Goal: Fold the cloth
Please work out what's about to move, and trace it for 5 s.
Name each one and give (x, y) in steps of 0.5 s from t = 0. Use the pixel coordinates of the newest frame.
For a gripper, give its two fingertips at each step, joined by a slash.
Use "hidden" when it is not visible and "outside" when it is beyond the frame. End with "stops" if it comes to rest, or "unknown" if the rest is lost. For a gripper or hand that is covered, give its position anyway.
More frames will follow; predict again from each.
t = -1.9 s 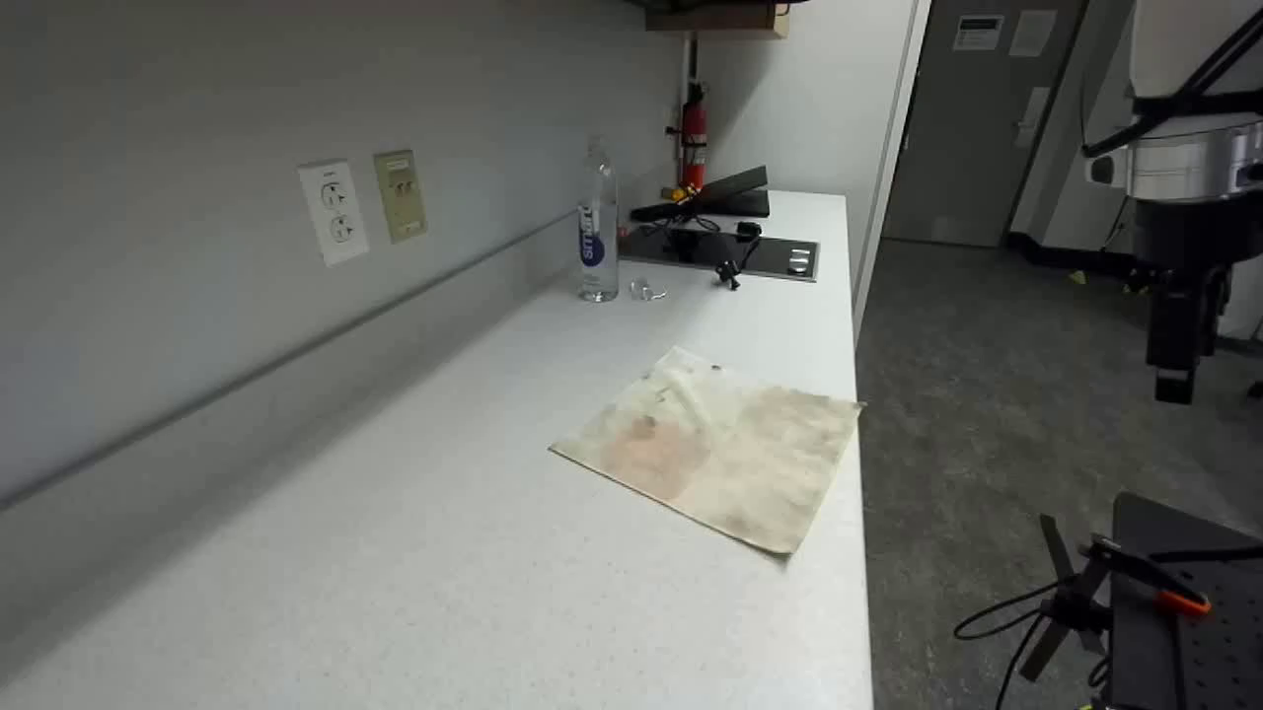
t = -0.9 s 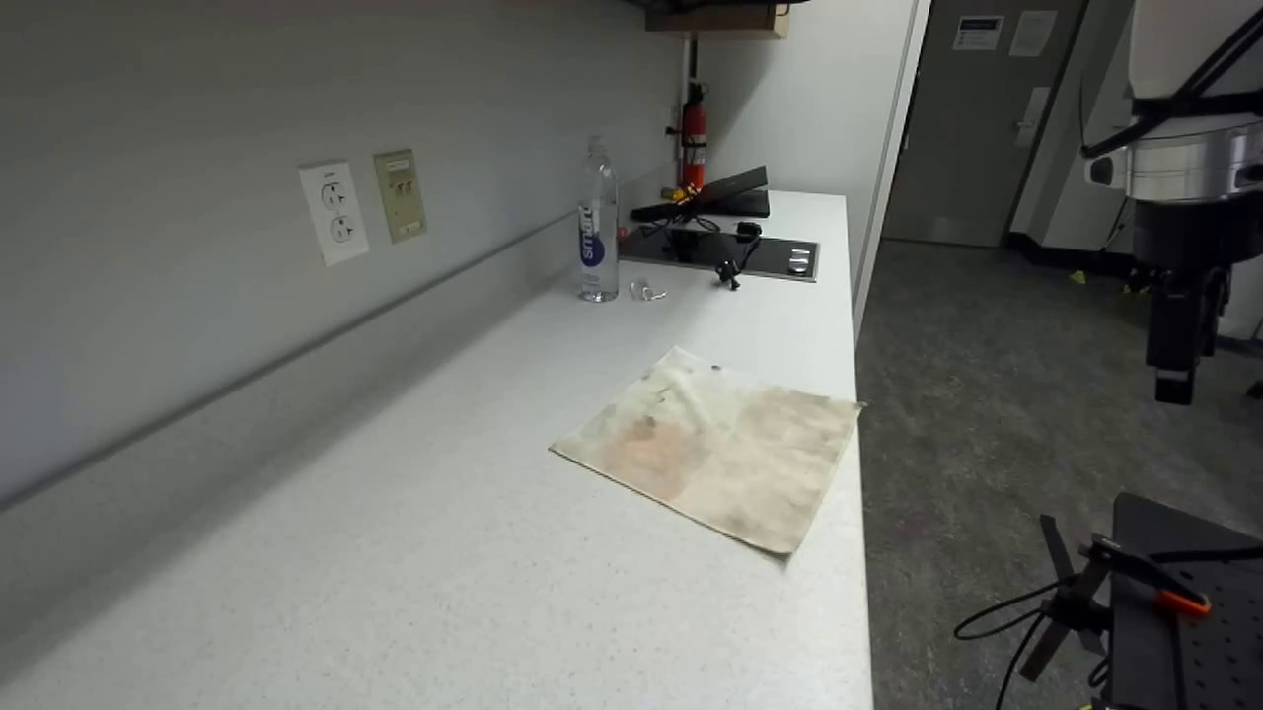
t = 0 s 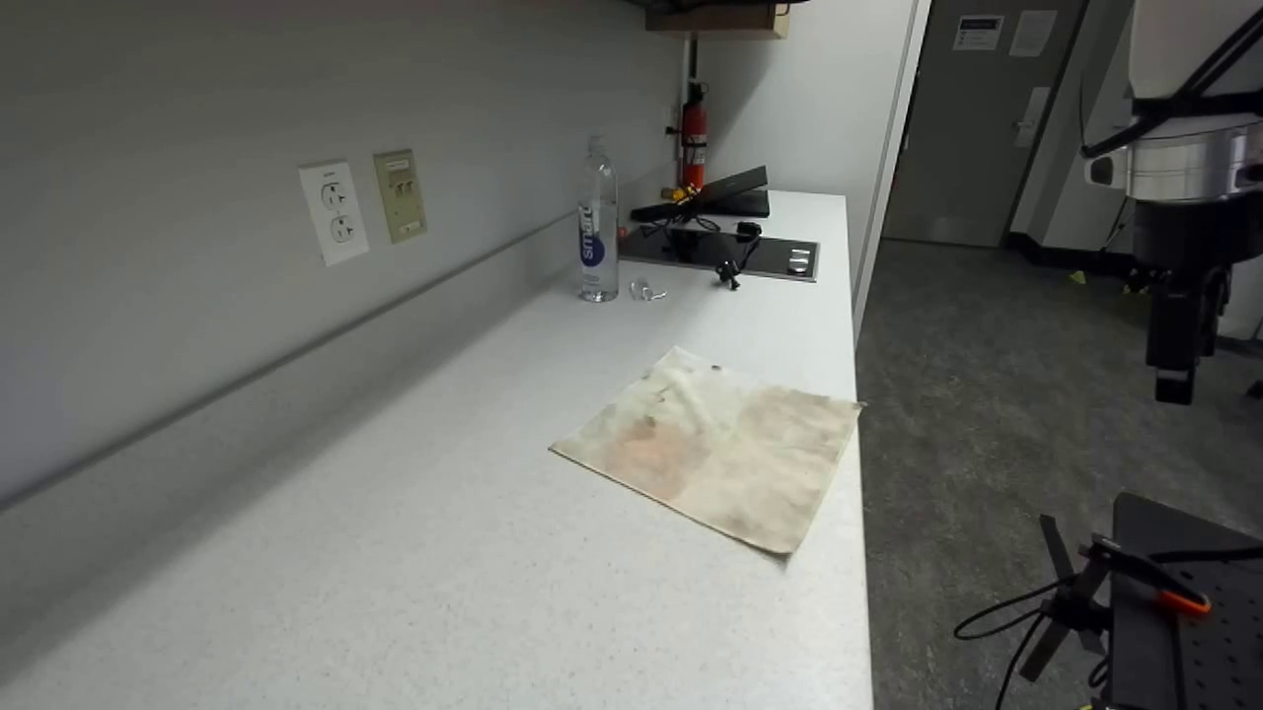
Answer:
gripper: (1196, 352)/(1174, 397) (1196, 352)/(1174, 397) (1191, 349)/(1169, 393) (1144, 334)/(1117, 368) (1059, 316)/(1027, 336) (1057, 316)/(1024, 336) (997, 314)/(955, 331) (935, 343)/(888, 351) (915, 354)/(865, 361) (917, 376)/(868, 386) (895, 389)/(843, 395)

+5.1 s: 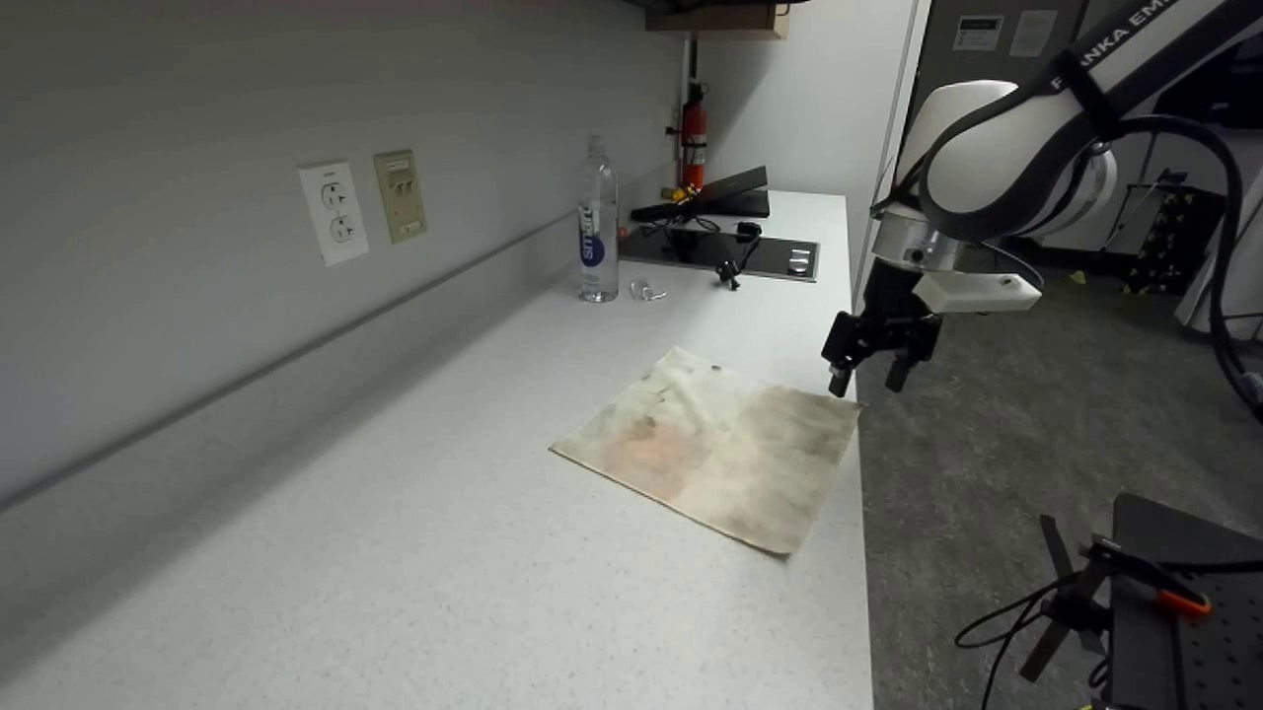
stained beige cloth: (718, 448) (718, 448) (720, 446) (744, 436) (764, 428) (782, 421) (787, 417) (771, 420) (761, 426) (752, 432) (749, 432)
gripper: (891, 389)/(839, 394) (879, 402)/(826, 406) (873, 410)/(832, 412) (862, 410)/(850, 410) (862, 407)/(858, 407) (894, 363)/(890, 364) (862, 335)/(859, 336) (810, 340)/(807, 341) (766, 354)/(763, 355) (730, 359)/(726, 360) (711, 359)/(706, 361)

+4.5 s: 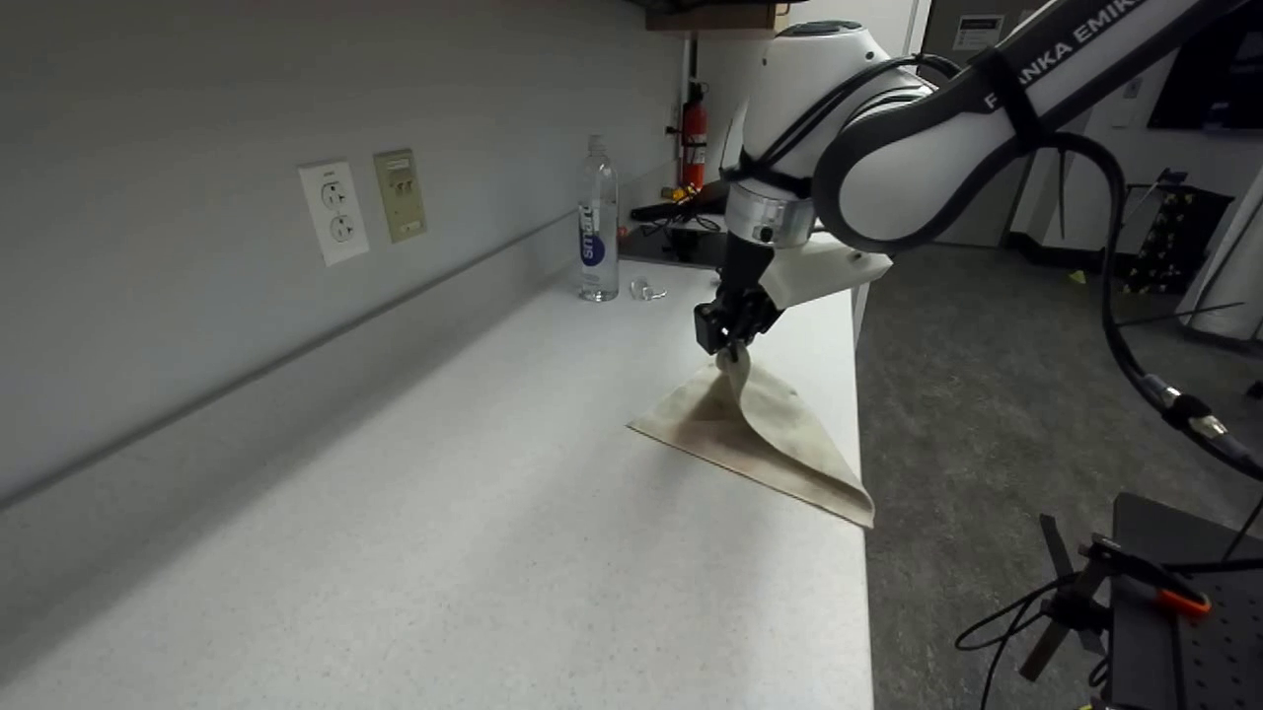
stained beige cloth: (752, 432) (749, 432) (746, 432) (746, 430) (746, 430) (746, 430) (746, 430) (746, 430) (746, 430) (755, 437) (785, 448)
gripper: (732, 360)/(729, 361) (711, 358)/(707, 360) (722, 352)/(687, 365) (736, 340)/(681, 358) (804, 376)/(752, 398) (847, 419)/(798, 449) (862, 444)/(816, 479) (863, 461)/(823, 494) (849, 481)/(834, 492) (851, 495)/(850, 496) (917, 515)/(916, 516)

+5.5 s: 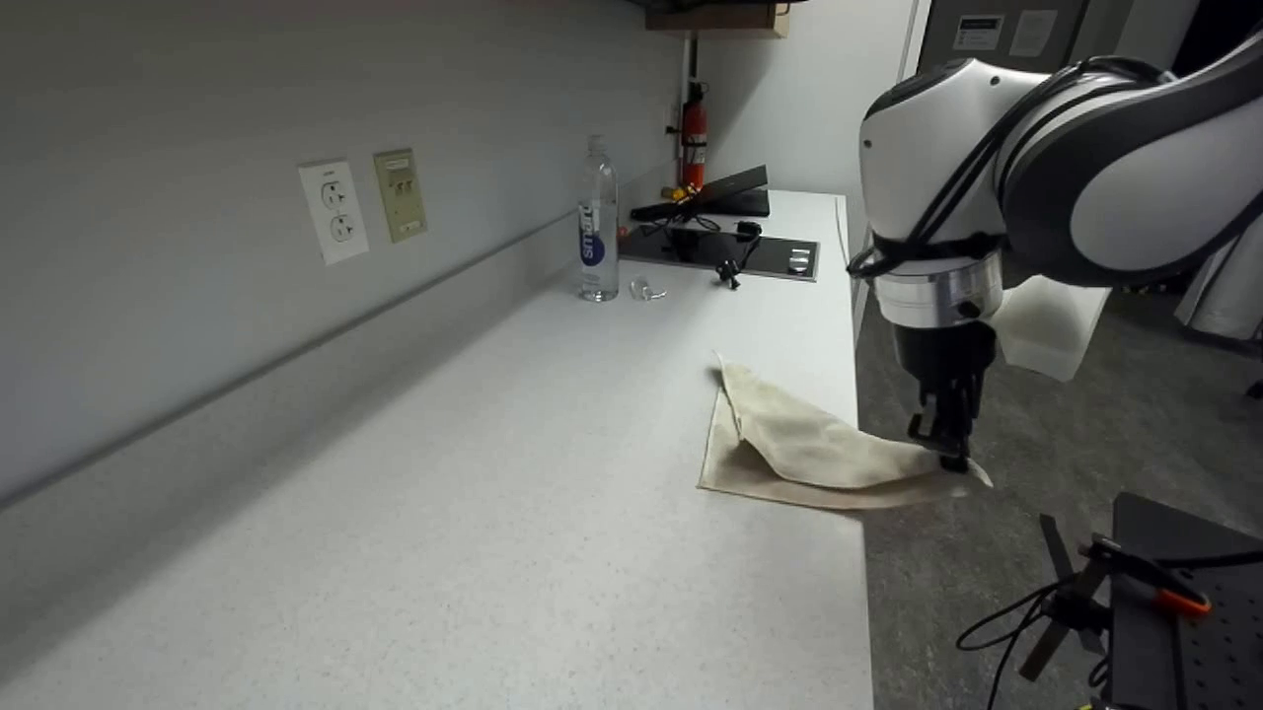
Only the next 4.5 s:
stained beige cloth: (813, 452) (789, 432) (756, 400) (747, 411) stops
gripper: (955, 466)/(954, 467) (860, 359)/(859, 360) (773, 308)/(772, 309) (757, 338)/(750, 341) (761, 314)/(723, 330) (793, 330)/(742, 352) (840, 293)/(793, 318) (860, 263)/(819, 281) (869, 264)/(830, 282) (869, 264)/(830, 282)

